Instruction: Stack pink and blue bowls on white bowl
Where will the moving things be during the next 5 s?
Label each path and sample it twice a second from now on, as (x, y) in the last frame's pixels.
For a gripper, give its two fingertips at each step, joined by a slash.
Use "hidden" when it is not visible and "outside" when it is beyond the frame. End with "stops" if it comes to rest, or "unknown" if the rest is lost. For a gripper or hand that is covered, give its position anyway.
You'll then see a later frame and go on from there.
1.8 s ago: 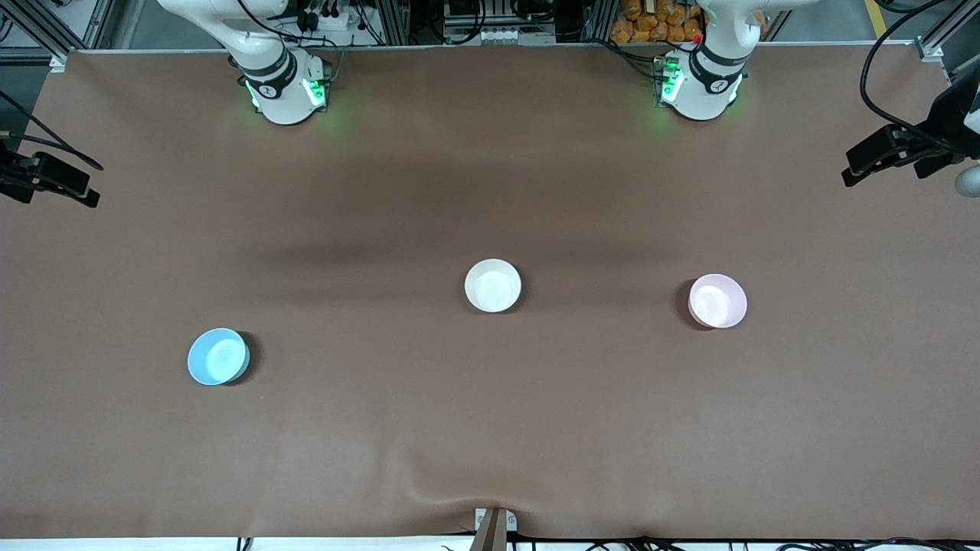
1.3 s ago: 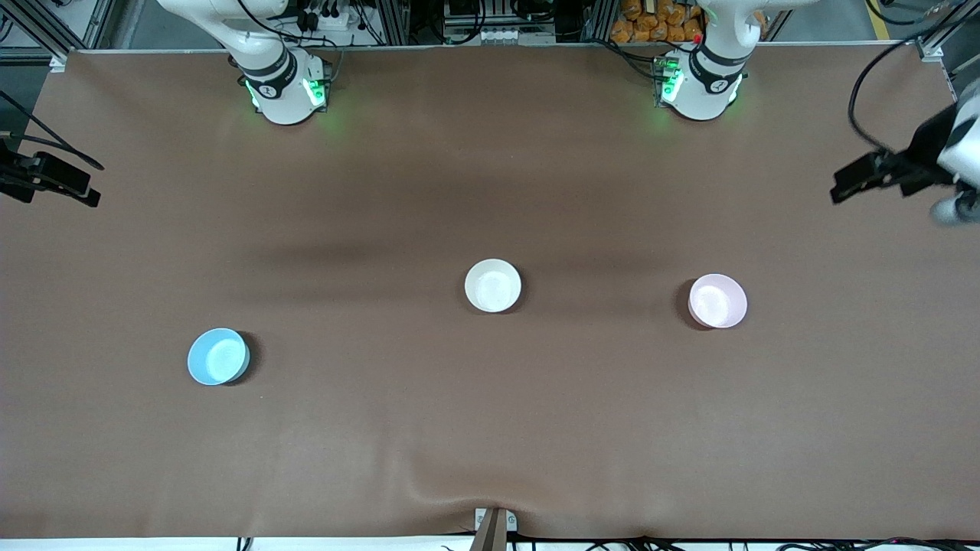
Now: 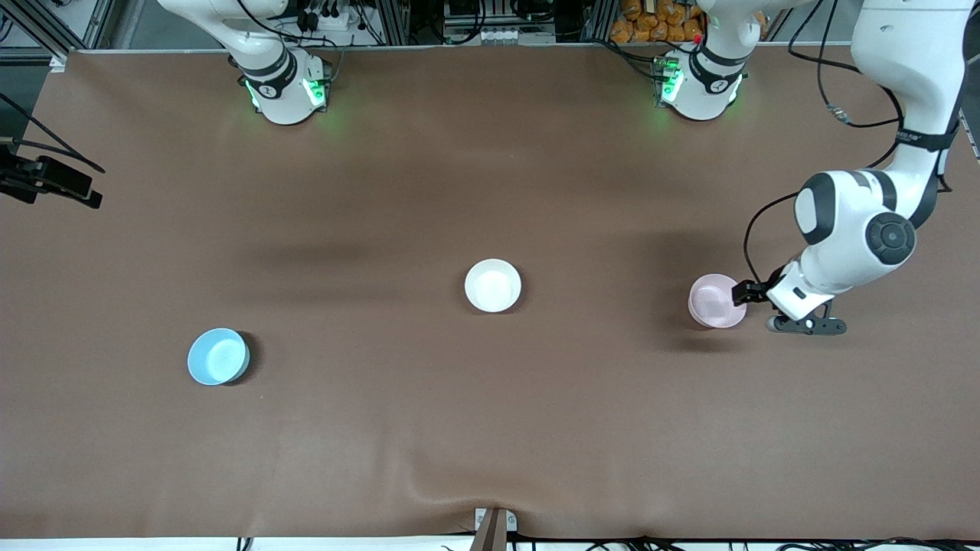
pink bowl: (717, 302) (696, 305) (676, 309) (651, 311) (552, 297) (495, 289) stops
blue bowl: (219, 357) (219, 357) (219, 357) (219, 357) (219, 357) (219, 357) (218, 355) (216, 348) (213, 341) (239, 330) (326, 309)
robot's left gripper: (738, 303)/(774, 305) (729, 304)/(752, 305) (739, 312)/(740, 312) (679, 315)/(680, 315) (576, 301)/(577, 301) (517, 291)/(518, 291) (520, 282)/(522, 282) (518, 276)/(519, 276) (510, 275)/(520, 275) (587, 299)/(634, 297) (708, 238)/(768, 233)
robot's right gripper: (38, 198)/(98, 202) (94, 234)/(145, 236) (172, 272)/(210, 277) (138, 311)/(176, 319) (133, 326)/(171, 336) (176, 343)/(213, 350) (188, 344)/(214, 348) (201, 346)/(202, 346) (192, 345)/(193, 345) (201, 327)/(202, 328) (289, 304)/(290, 304)

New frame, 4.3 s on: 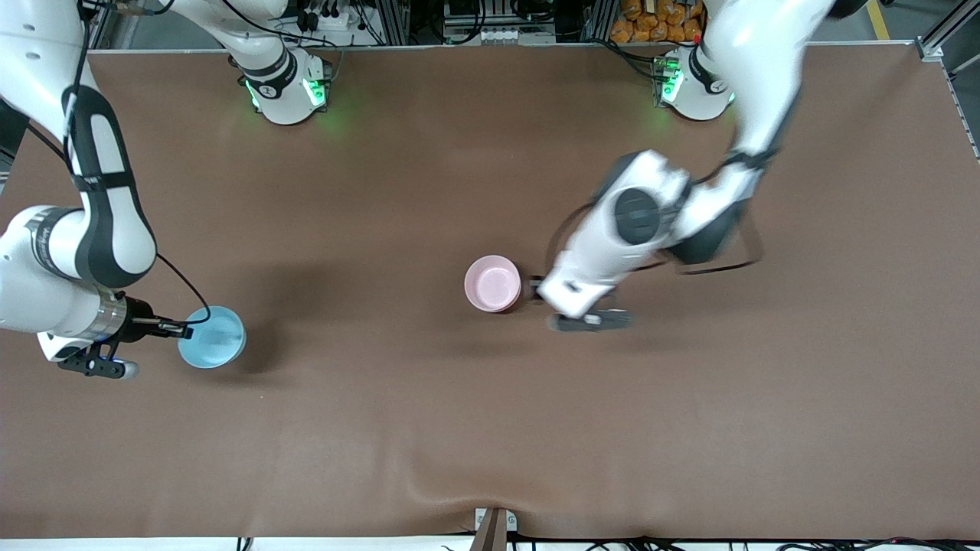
blue bowl: (211, 337) (299, 315) (387, 294) (450, 285) (482, 282) (492, 279) stops
robot's left gripper: (538, 300)/(572, 298) (681, 255)/(739, 252) (767, 227)/(830, 222) (800, 195)/(867, 187) (792, 194)/(858, 187) (801, 196)/(865, 187) (817, 200)/(880, 190) (819, 201)/(881, 190) (814, 202)/(877, 191) (833, 195)/(895, 183) (834, 195)/(897, 184)
robot's right gripper: (187, 333)/(188, 333) (254, 313)/(255, 313) (368, 287)/(369, 287) (422, 277)/(423, 278) (465, 266)/(466, 266) (471, 265)/(472, 266) (466, 261)/(478, 269) (445, 260)/(477, 282) (348, 266)/(387, 281) (221, 282)/(262, 283) (120, 257)/(171, 260)

